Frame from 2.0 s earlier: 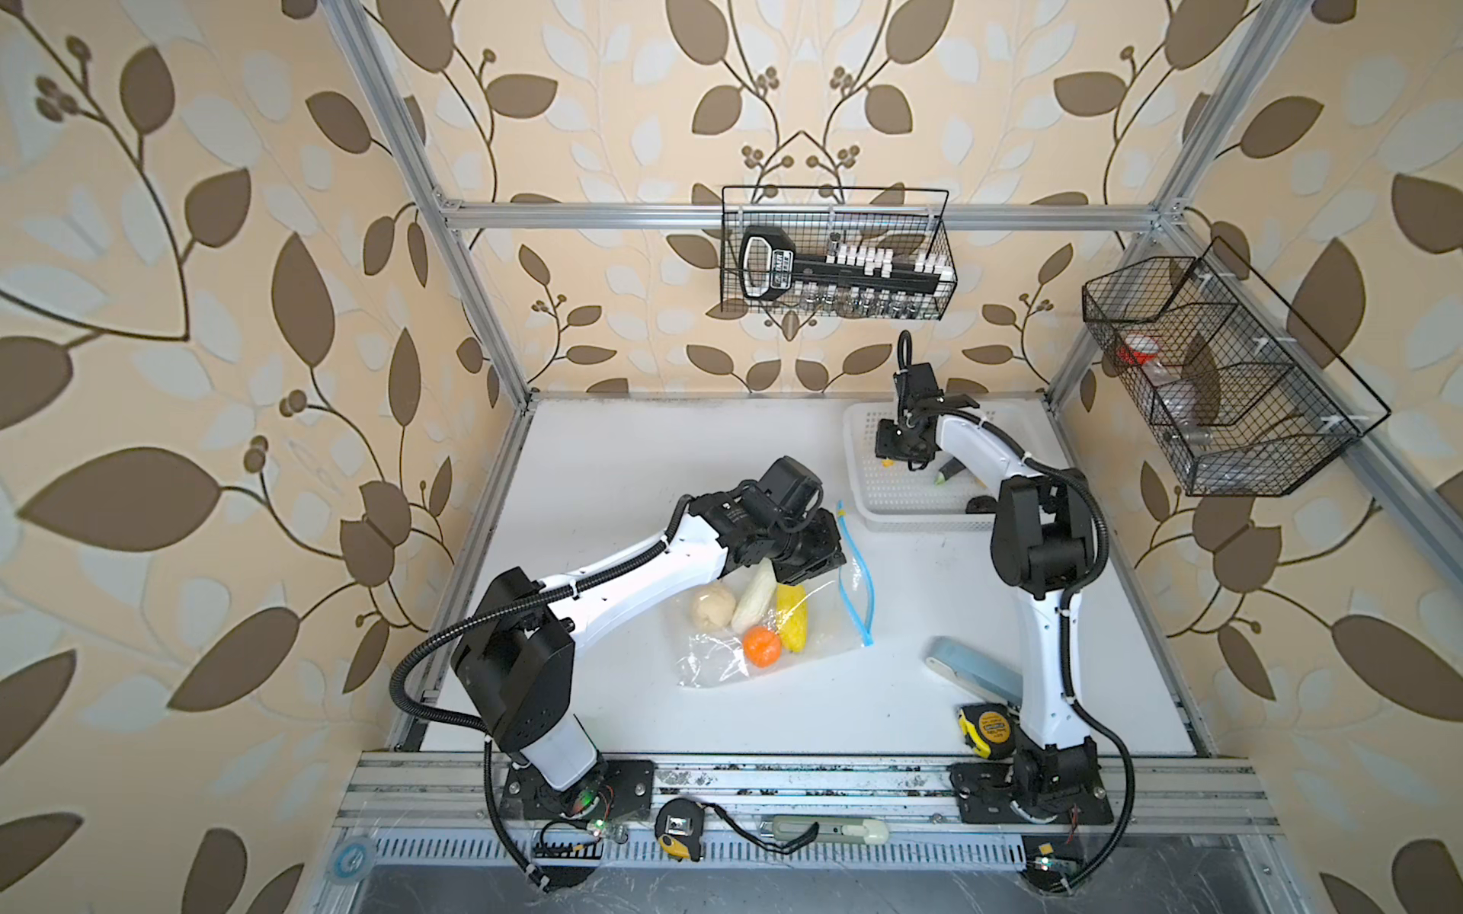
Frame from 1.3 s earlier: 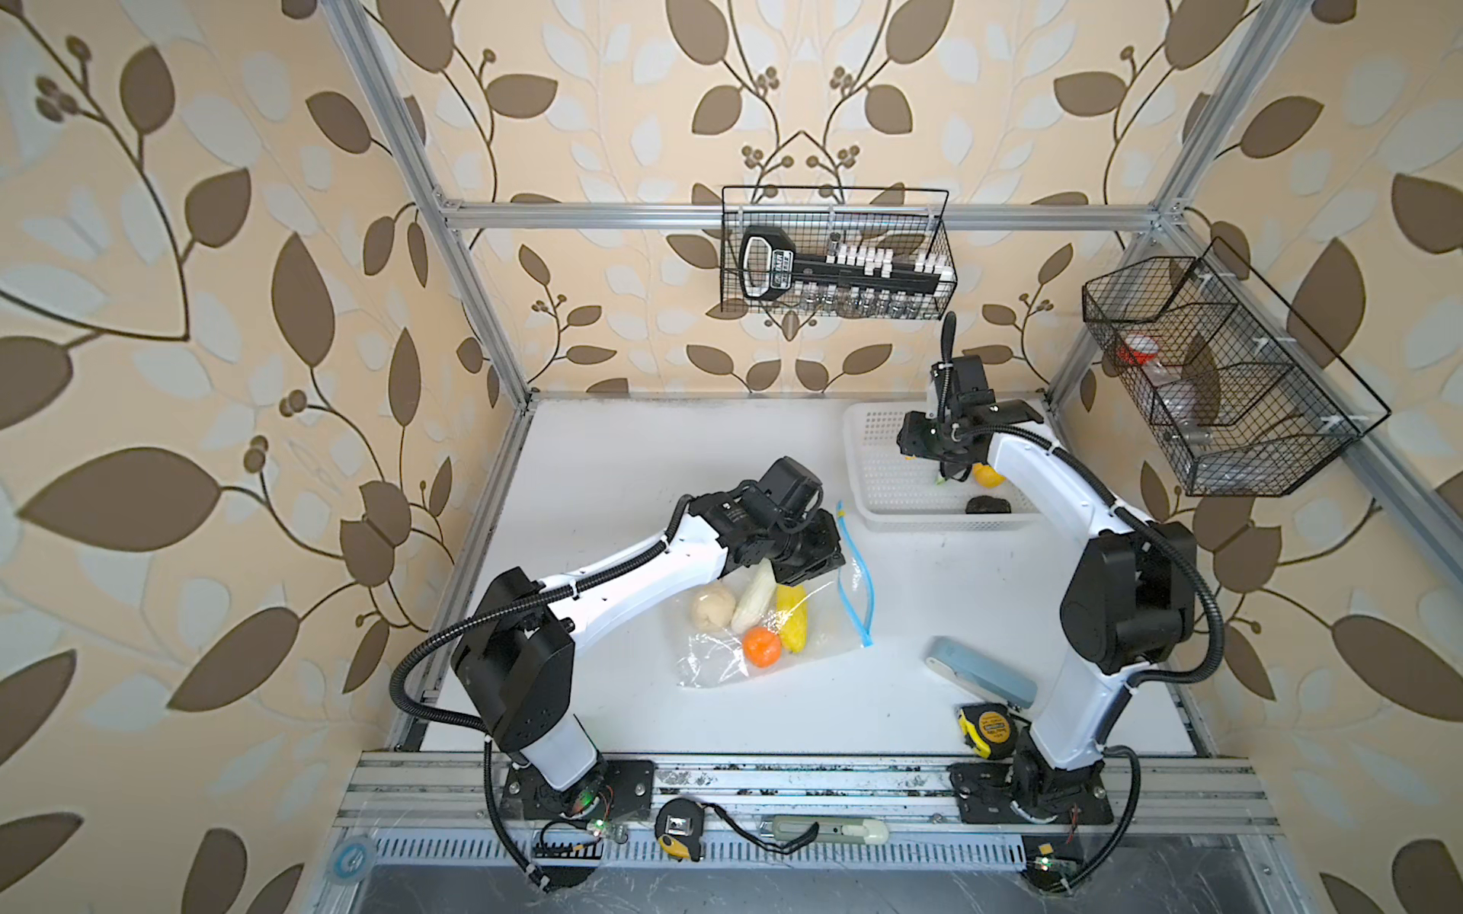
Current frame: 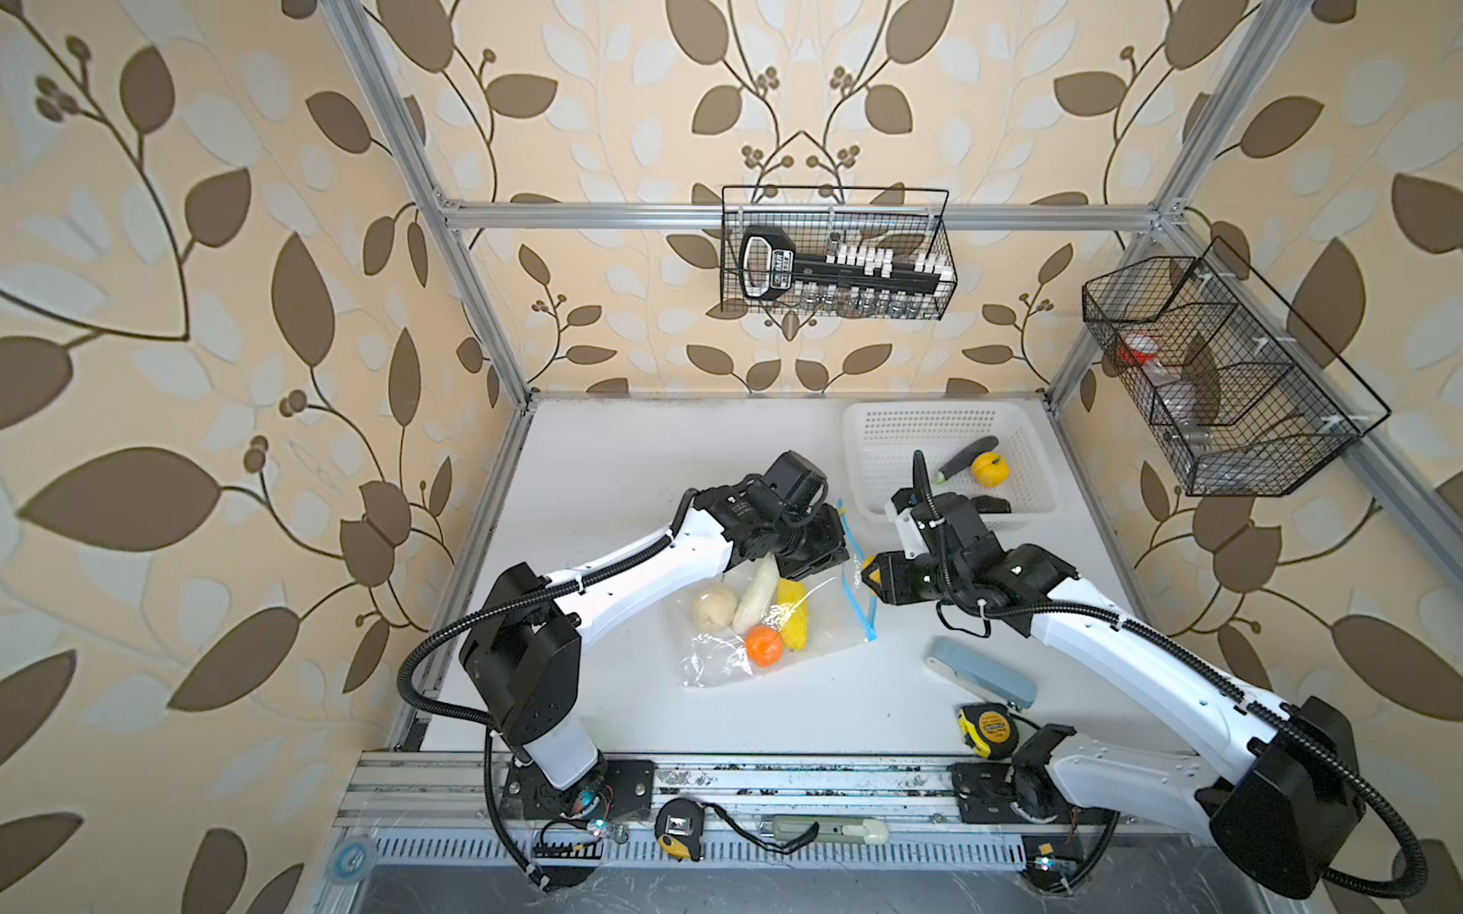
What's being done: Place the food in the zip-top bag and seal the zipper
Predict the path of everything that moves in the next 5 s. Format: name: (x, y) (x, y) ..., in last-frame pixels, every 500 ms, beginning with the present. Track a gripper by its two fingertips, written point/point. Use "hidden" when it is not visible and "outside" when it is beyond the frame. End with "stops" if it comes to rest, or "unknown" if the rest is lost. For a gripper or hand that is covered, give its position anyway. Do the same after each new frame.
small round golden fruit: (875, 574) (864, 583) (864, 585) (861, 585) (845, 591) (823, 601) stops
robot's right gripper: (865, 577)/(889, 574) (851, 587)/(875, 583) (849, 591)/(875, 588) (845, 590)/(877, 586) (843, 590)/(877, 585) (845, 589)/(880, 584) (879, 563)/(915, 561) (915, 497)/(954, 500) (938, 457)/(975, 464) (962, 466)/(998, 475) (982, 464)/(1019, 476)

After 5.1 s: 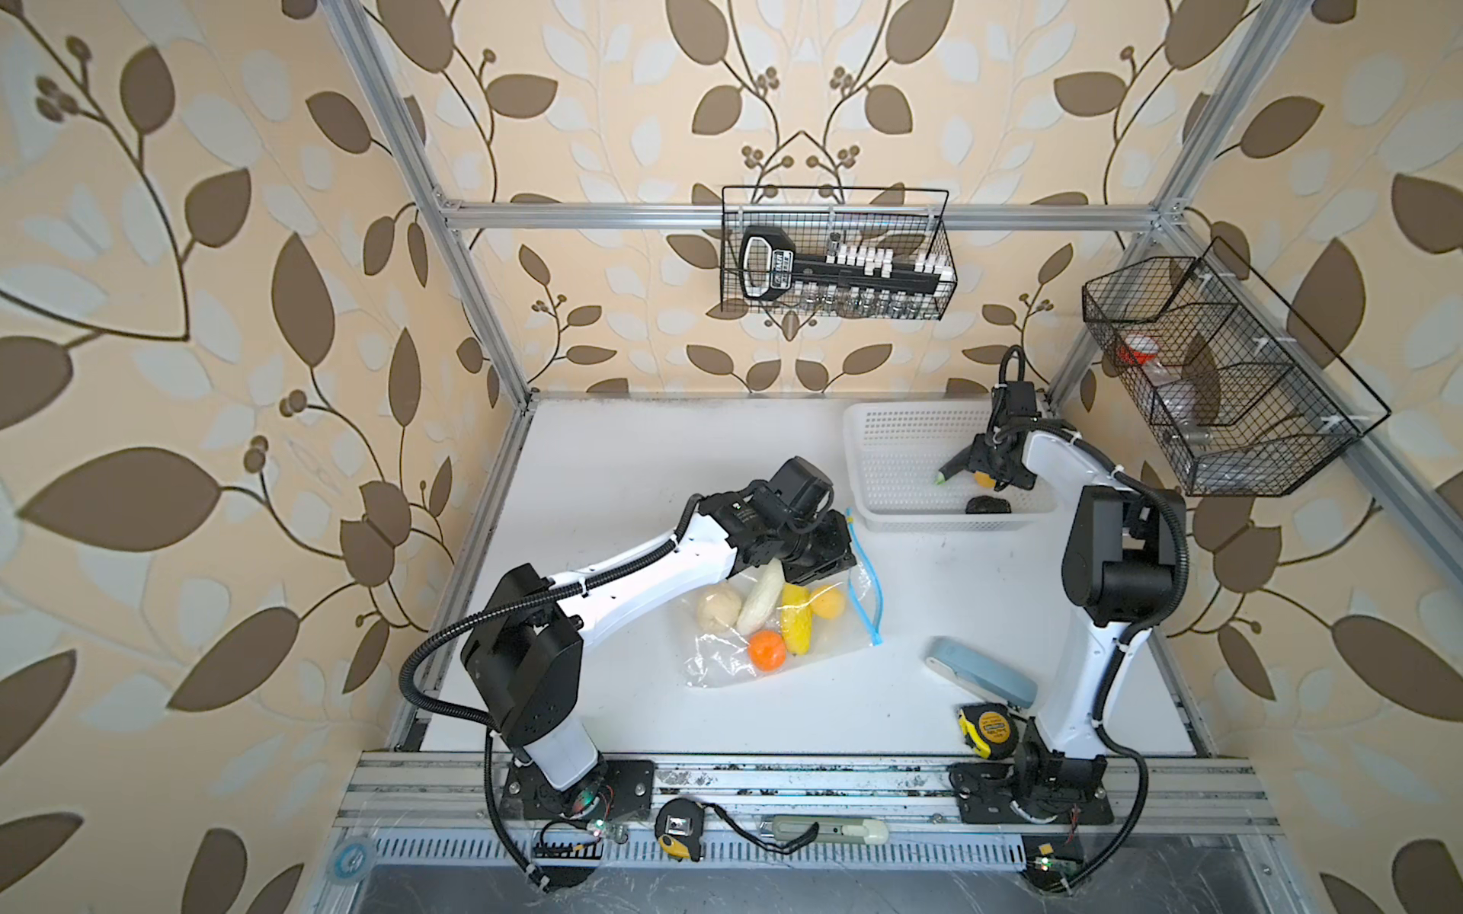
yellow bell pepper: (988, 473) (983, 470) (979, 468) (976, 468) (978, 469) (973, 476) (955, 488) (933, 505) (913, 540) (885, 567) (871, 575)
robot's right gripper: (979, 464)/(1016, 476) (974, 456)/(1010, 469) (968, 458)/(1001, 471) (964, 458)/(993, 471) (967, 458)/(996, 471) (962, 457)/(992, 471) (946, 469)/(976, 483) (920, 494)/(950, 505) (899, 529)/(927, 536) (869, 559)/(894, 562) (852, 574)/(878, 576)

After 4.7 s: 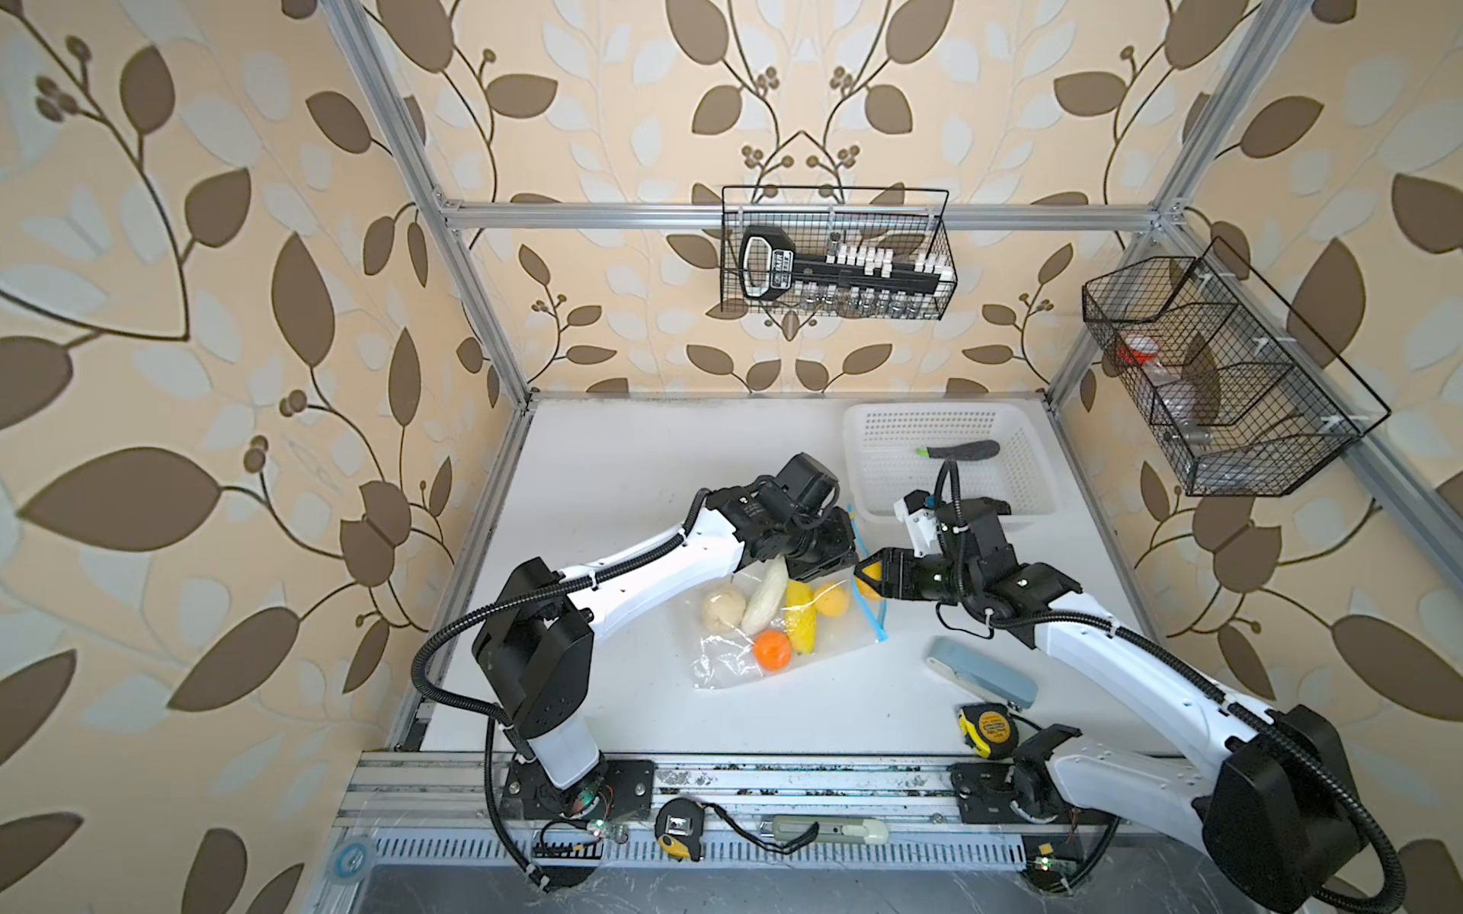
yellow bell pepper: (873, 574) (869, 576) (867, 577) (864, 581) (854, 598) (846, 608) (857, 592) (857, 590) (854, 591) (850, 590) (833, 582)
robot's left gripper: (855, 560)/(857, 559) (855, 558)/(856, 558) (855, 558)/(856, 558) (855, 558)/(856, 558) (854, 558)/(856, 558) (853, 553)/(854, 552) (851, 548)/(852, 548) (851, 548)/(852, 548) (850, 550)/(851, 549) (847, 548)/(848, 548) (825, 528)/(826, 527)
robot's right gripper: (856, 570)/(882, 572) (848, 577)/(875, 579) (845, 579)/(874, 581) (844, 580)/(874, 581) (843, 582)/(867, 584) (835, 589)/(857, 592) (852, 569)/(878, 570) (880, 580)/(898, 583) (874, 585)/(883, 586) (870, 585)/(871, 585) (860, 567)/(861, 567)

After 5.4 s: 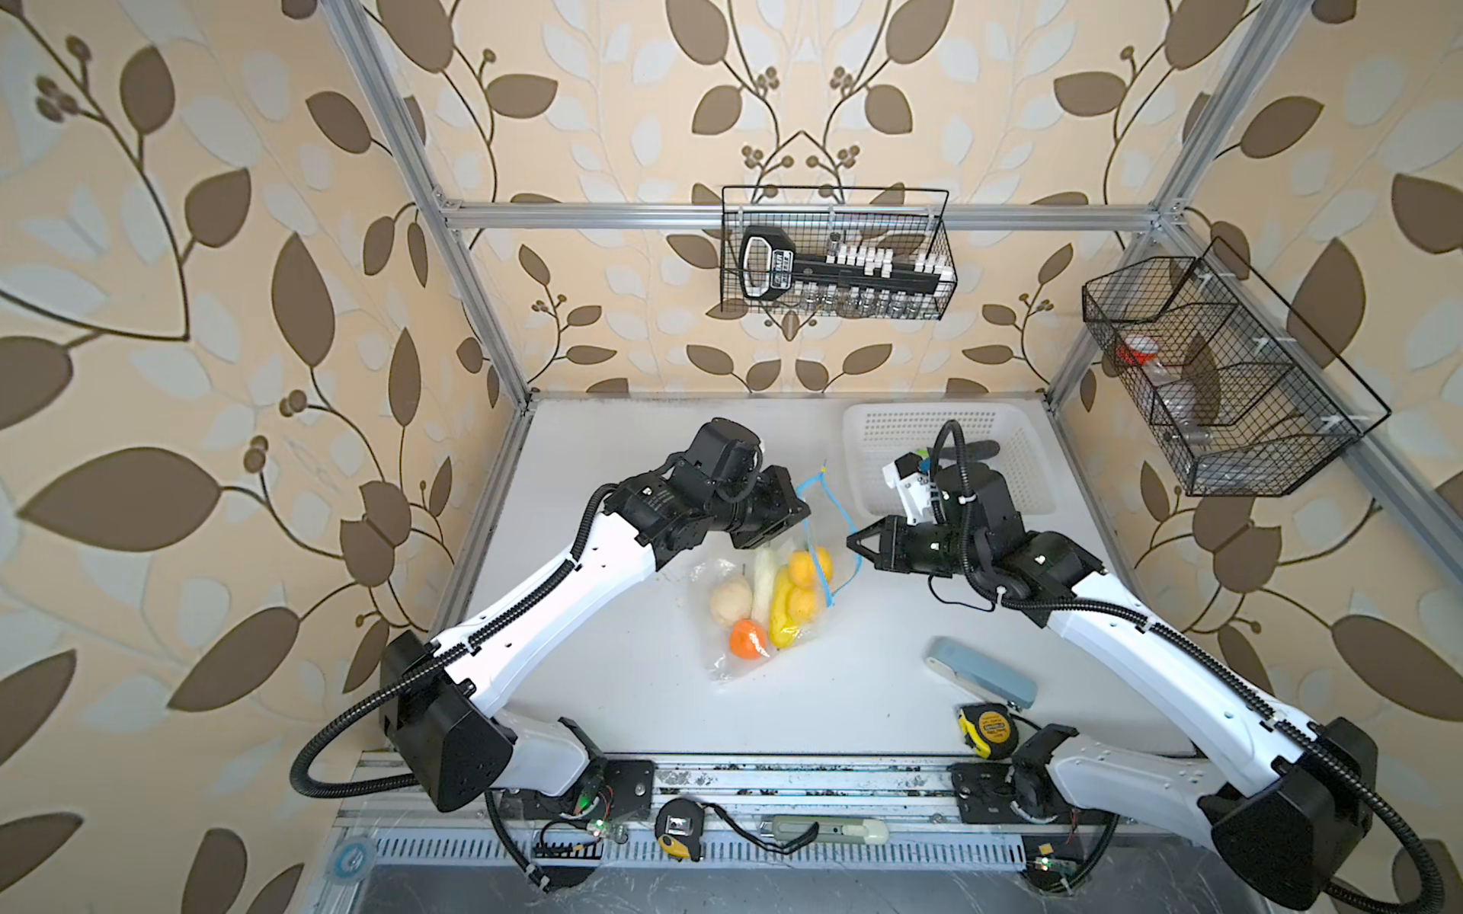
clear zip-top bag with blue zipper: (773, 578) (769, 565) (761, 550) (747, 550) (730, 560) stops
small round golden fruit: (802, 603) (797, 608) (782, 602) (747, 595) (705, 591) (680, 591) stops
yellow bell pepper: (812, 569) (758, 558) (736, 545) (722, 539) (698, 539) stops
bright orange fruit: (750, 640) (751, 638) (751, 625) (724, 616) (682, 614) (657, 612) stops
long yellow vegetable: (782, 608) (780, 605) (775, 602) (754, 603) (723, 608) (705, 610) stops
white radish with green leaves: (764, 576) (760, 566) (758, 546) (742, 543) (718, 556) (704, 564) stops
beige potato: (731, 601) (731, 599) (734, 589) (715, 580) (681, 574) (662, 571) stops
robot's left gripper: (804, 510)/(806, 509) (777, 497)/(778, 497) (737, 483)/(737, 482) (691, 465)/(692, 464) (726, 502)/(727, 501) (779, 518)/(780, 518) (787, 518)/(788, 518) stops
robot's right gripper: (848, 542)/(849, 542) (832, 521)/(833, 522) (811, 506)/(812, 506) (764, 510)/(765, 510) (783, 543)/(784, 544) (829, 529)/(848, 535) (920, 478)/(946, 488) (959, 465)/(988, 473) (971, 487)/(1013, 495) (963, 497)/(1009, 508) (952, 500)/(993, 509)

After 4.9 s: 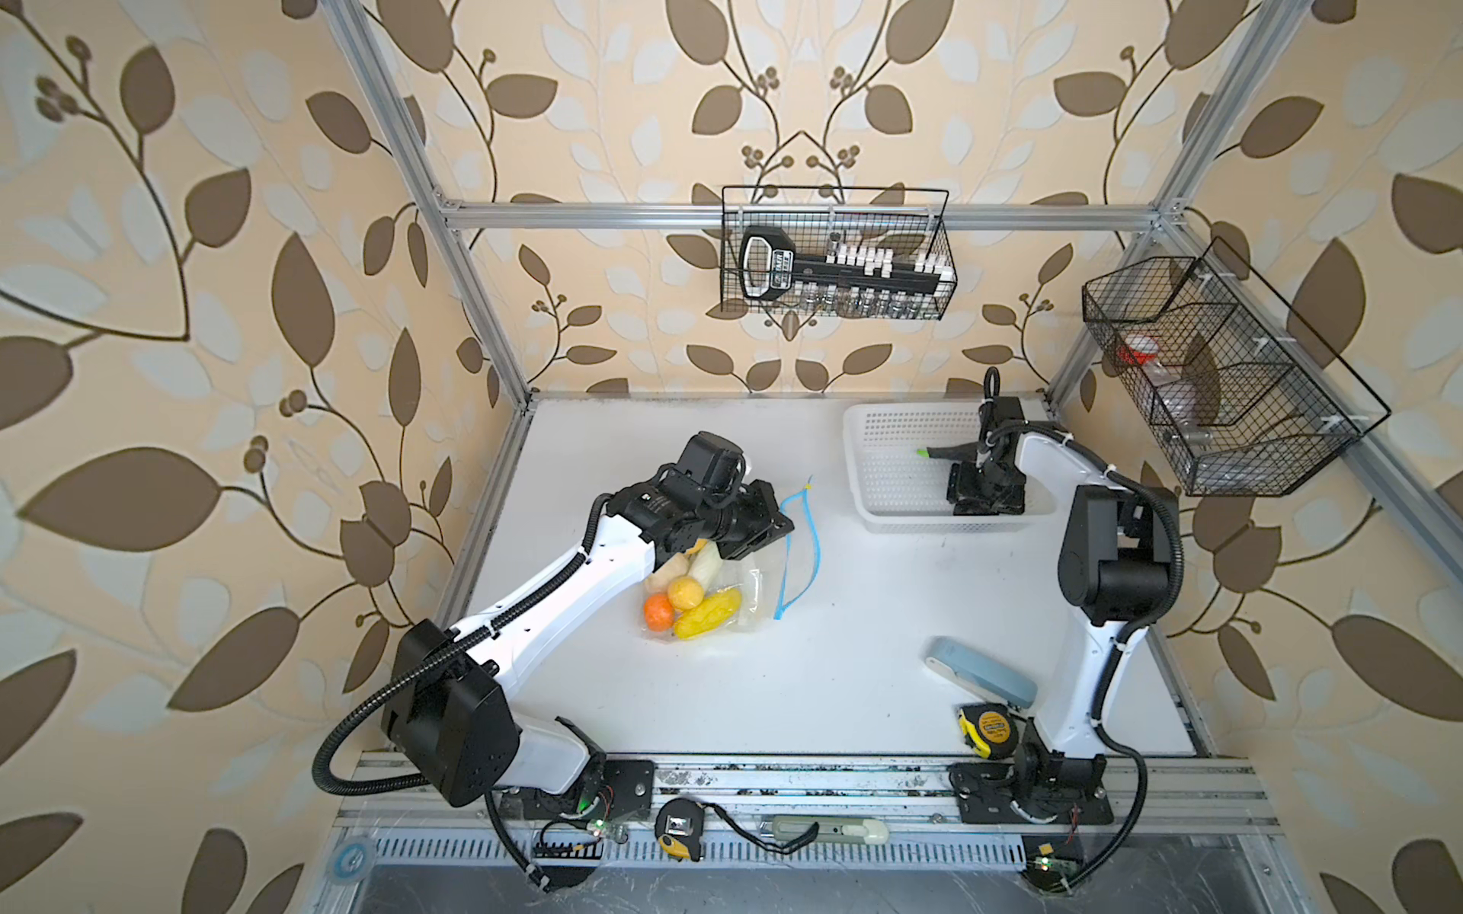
dark avocado: (976, 505) (965, 505) (953, 503) (946, 492) (940, 481) (933, 471) (887, 488) (841, 506) (823, 530) (809, 537) (809, 547)
robot's right gripper: (953, 500)/(995, 510) (946, 500)/(981, 509) (938, 491)/(968, 503) (929, 483)/(956, 496) (924, 472)/(949, 489) (924, 452)/(947, 470) (902, 456)/(924, 472) (829, 480)/(851, 490) (814, 509)/(836, 518) (799, 515)/(820, 523) (795, 529)/(816, 537)

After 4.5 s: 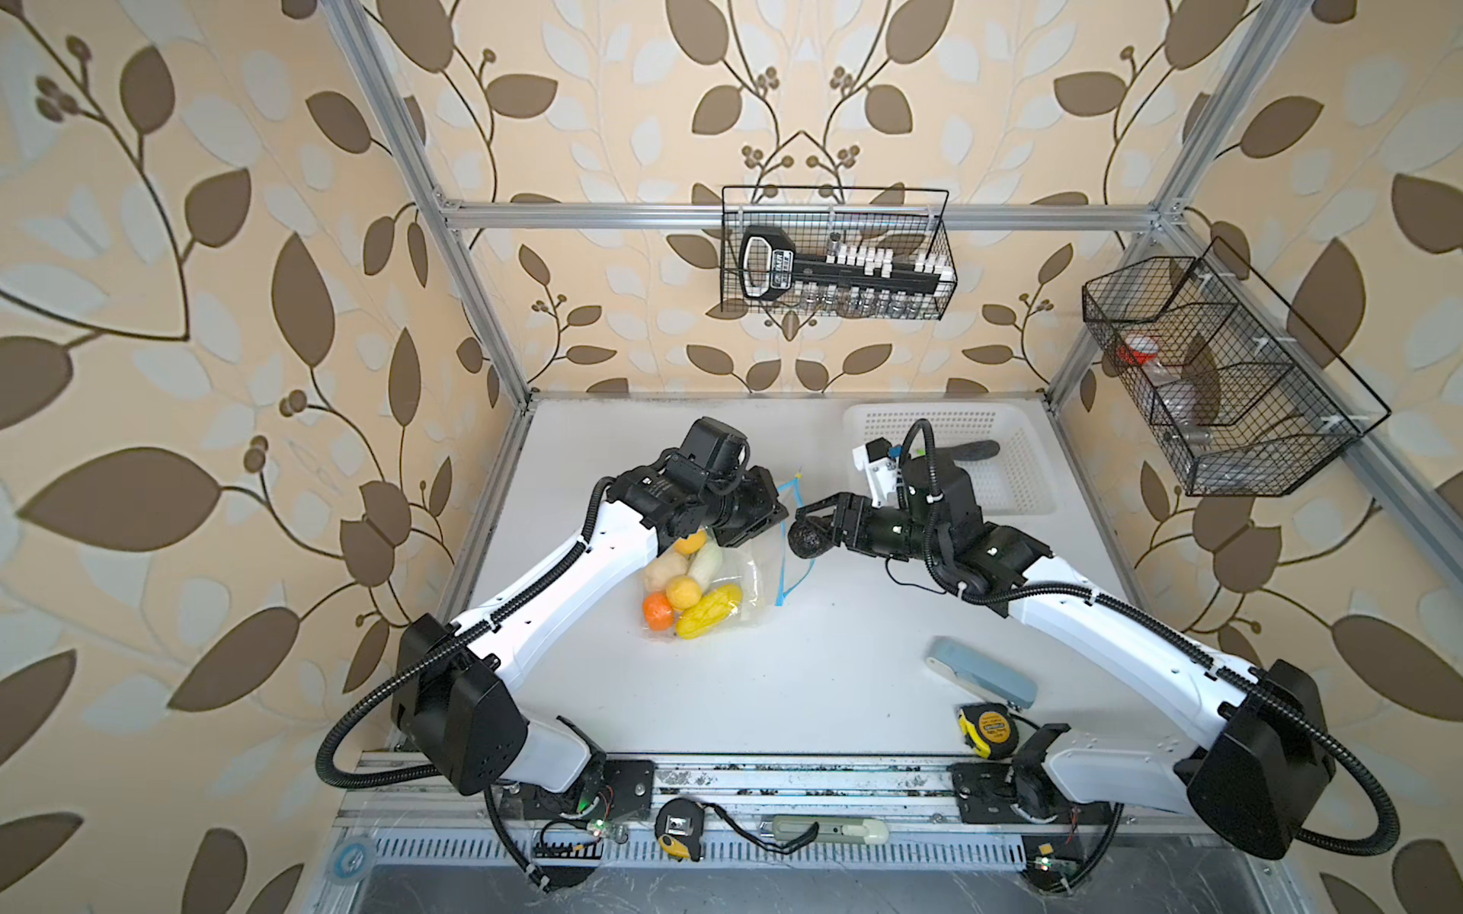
dark avocado: (809, 537) (809, 547) (807, 556) (804, 562) (801, 566) (769, 568) (743, 569) stops
robot's right gripper: (799, 515)/(820, 523) (795, 529)/(816, 537) (796, 538)/(821, 545) (789, 545)/(816, 549) (787, 550)/(815, 553) (783, 549)/(816, 552) (782, 550)/(816, 552) (806, 521)/(840, 523) (877, 455)/(918, 456) (908, 453)/(942, 441) (905, 453)/(931, 439)

